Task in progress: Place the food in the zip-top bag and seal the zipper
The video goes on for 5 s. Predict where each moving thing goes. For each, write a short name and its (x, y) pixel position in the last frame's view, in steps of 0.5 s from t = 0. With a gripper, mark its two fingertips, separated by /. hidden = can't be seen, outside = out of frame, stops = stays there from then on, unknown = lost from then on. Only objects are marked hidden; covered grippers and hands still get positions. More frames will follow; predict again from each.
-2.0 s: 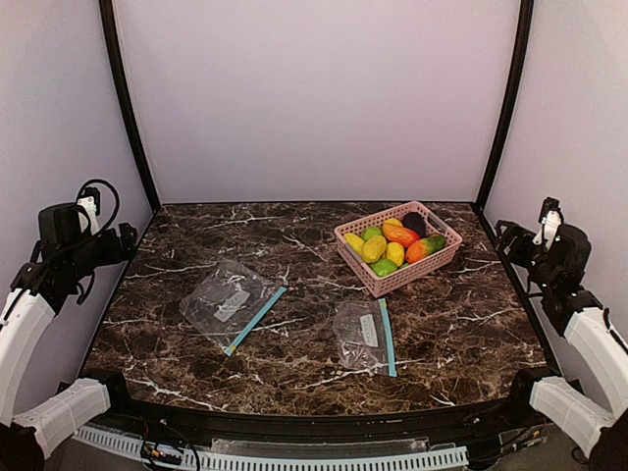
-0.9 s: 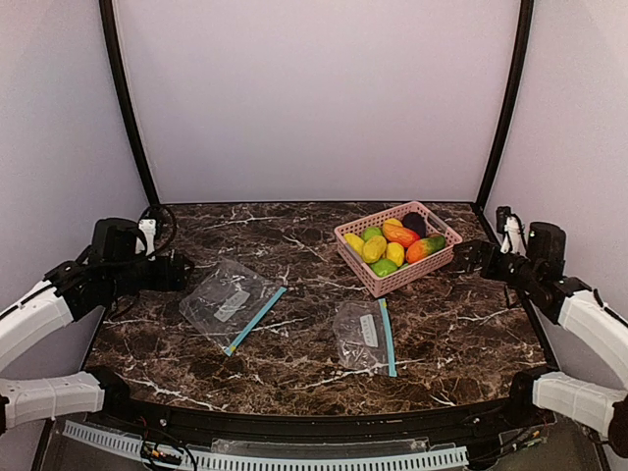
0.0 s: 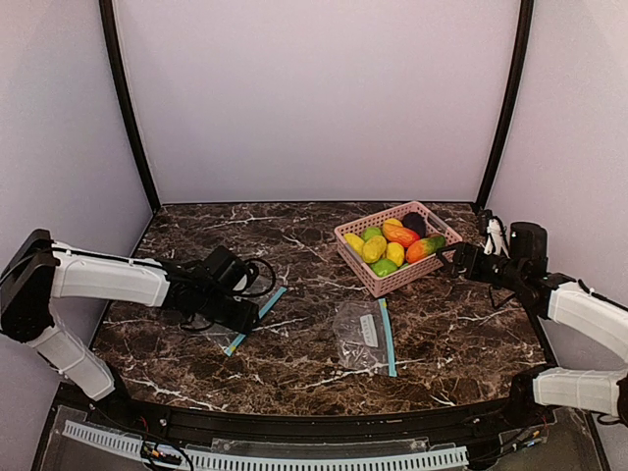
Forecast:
large clear zip-top bag with blue zipper: (231, 304) (231, 304) (231, 304) (230, 303) (228, 304) (228, 304) (227, 304) (226, 304) (225, 306) (224, 307) (248, 294)
left gripper: (254, 327)/(257, 316) (251, 336)/(258, 320) (251, 336)/(258, 320) (251, 336)/(259, 321) (253, 335)/(259, 324) (253, 325)/(258, 318) (247, 332)/(253, 321) (248, 339)/(255, 329) (247, 337)/(252, 329) (245, 336)/(249, 330) (261, 310)/(263, 306)

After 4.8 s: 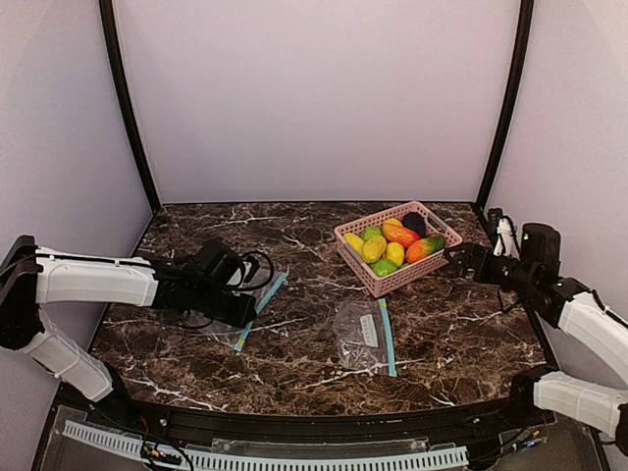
large clear zip-top bag with blue zipper: (235, 299) (274, 282) (305, 281) (300, 287) (295, 291) (287, 293) (296, 283) (310, 277) (315, 280) (315, 281) (323, 291)
left gripper: (252, 318)/(254, 315) (281, 292)/(281, 288) (292, 284)/(292, 281) (289, 291)/(289, 287) (288, 295)/(288, 291) (287, 301)/(287, 298) (282, 309)/(283, 305) (279, 323)/(280, 319) (286, 333)/(286, 329) (290, 327)/(290, 324) (289, 323)/(289, 320)
right gripper: (448, 267)/(444, 252) (422, 247)/(420, 239) (346, 271)/(346, 264) (328, 246)/(327, 240) (313, 249)/(312, 245) (304, 257)/(304, 253) (312, 250)/(312, 246) (324, 241)/(324, 237) (330, 242)/(330, 238) (331, 242)/(331, 238) (346, 238)/(346, 234)

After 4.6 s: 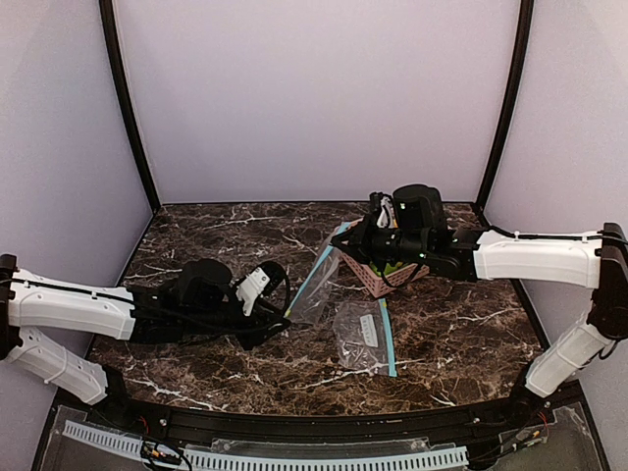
large clear zip-top bag with blue zipper: (315, 282) (326, 295) (338, 308) (349, 322) (362, 343) (358, 346) (353, 348) (345, 342) (337, 339) (311, 347) (298, 351)
left gripper: (290, 325)/(290, 322) (289, 322)/(289, 319) (288, 319)/(288, 316) (286, 319)/(287, 315) (286, 333)/(288, 329) (287, 336)/(288, 325) (287, 338)/(287, 320) (289, 329)/(289, 316) (289, 313)/(290, 309) stops
right gripper: (332, 242)/(332, 238) (351, 237)/(351, 232) (371, 231)/(371, 225) (381, 234)/(381, 226) (345, 274)/(347, 260) (338, 290)/(339, 279) (332, 305)/(332, 298) (327, 305)/(326, 300) (323, 302)/(321, 296) (307, 305)/(305, 299) (295, 306)/(293, 301)

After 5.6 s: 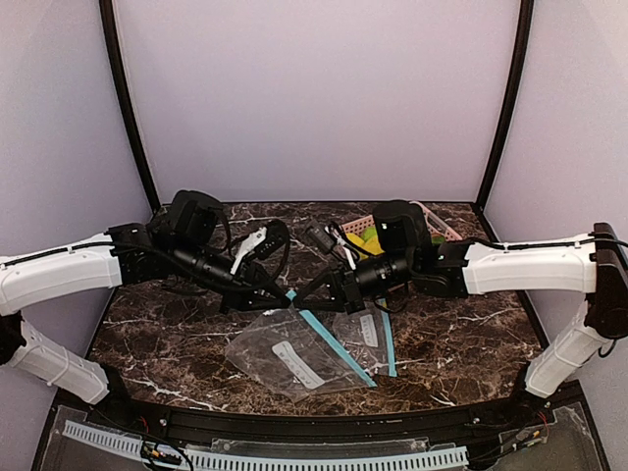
large clear zip-top bag with blue zipper: (296, 352) (298, 354) (301, 357) (301, 357) (302, 359) (303, 362) (303, 364) (303, 363) (305, 361) (314, 349) (319, 324)
left gripper: (289, 306)/(289, 301) (289, 310)/(293, 303) (292, 319)/(298, 309) (295, 317)/(299, 310) (295, 313)/(298, 307) (294, 306)/(298, 301) (293, 303)/(297, 296) (296, 314)/(299, 308) (297, 304)/(298, 299) (288, 262)/(289, 257) (278, 244)/(279, 240)
right gripper: (294, 306)/(293, 301) (298, 306)/(297, 302) (301, 308)/(300, 304) (301, 308)/(300, 304) (301, 310)/(300, 305) (302, 313)/(301, 308) (302, 316)/(301, 311) (302, 314)/(301, 309) (304, 311)/(302, 306) (310, 299)/(308, 294) (316, 274)/(315, 269)

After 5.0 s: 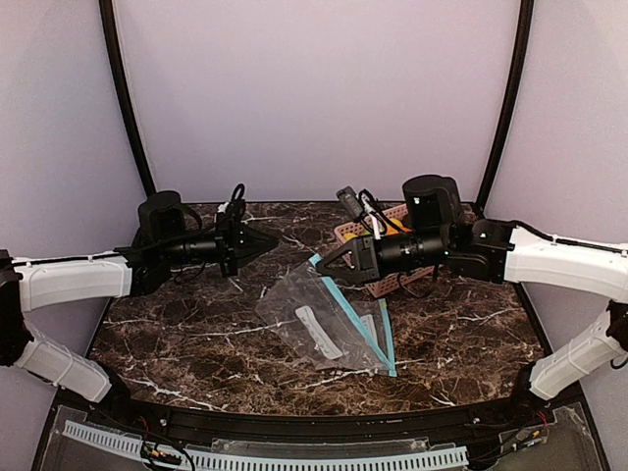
large clear zip-top bag with blue zipper: (319, 321) (318, 321) (313, 322) (315, 334) (324, 348) (338, 287) (331, 270) (328, 275) (321, 284) (313, 297) (312, 292)
left gripper: (277, 243)/(278, 239) (276, 253)/(282, 235) (296, 299)/(297, 294) (299, 293)/(300, 287) (301, 285)/(300, 278) (329, 277)/(329, 271) (348, 275)/(349, 270) (342, 262)/(343, 257) (318, 269)/(319, 265) (283, 288)/(284, 283) (265, 290)/(266, 285)
right gripper: (317, 271)/(316, 266) (314, 272)/(312, 267) (309, 271)/(308, 266) (318, 280)/(317, 275) (328, 294)/(327, 289) (333, 235)/(333, 231) (329, 221)/(330, 216) (330, 223)/(331, 217) (337, 229)/(337, 223) (342, 270)/(340, 264) (336, 292)/(334, 286)

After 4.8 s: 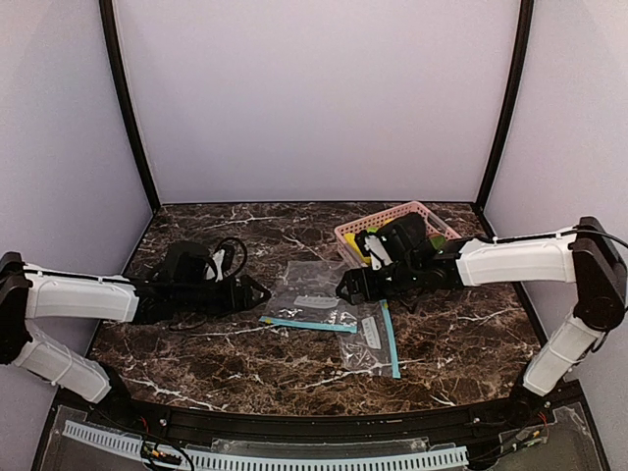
large clear zip-top bag with blue zipper: (313, 297) (310, 285) (321, 229) (327, 196) (330, 185) (332, 198) (307, 256) (282, 300) (276, 321) (274, 327) (277, 322)
left gripper: (269, 297)/(270, 292) (261, 281)/(261, 276) (259, 261)/(259, 256) (273, 238)/(278, 222) (281, 215)/(286, 203) (284, 210)/(286, 206) (273, 238)/(274, 233) (260, 264)/(260, 260) (255, 279)/(255, 275) (256, 286)/(257, 282) (256, 294)/(258, 288)
right gripper: (339, 296)/(337, 289) (333, 286)/(331, 281) (338, 232)/(337, 228) (351, 206)/(353, 201) (358, 200)/(361, 194) (364, 211)/(366, 206) (383, 206)/(385, 198) (357, 229)/(357, 222) (332, 256)/(331, 248) (319, 265)/(320, 252) (313, 276)/(310, 253)

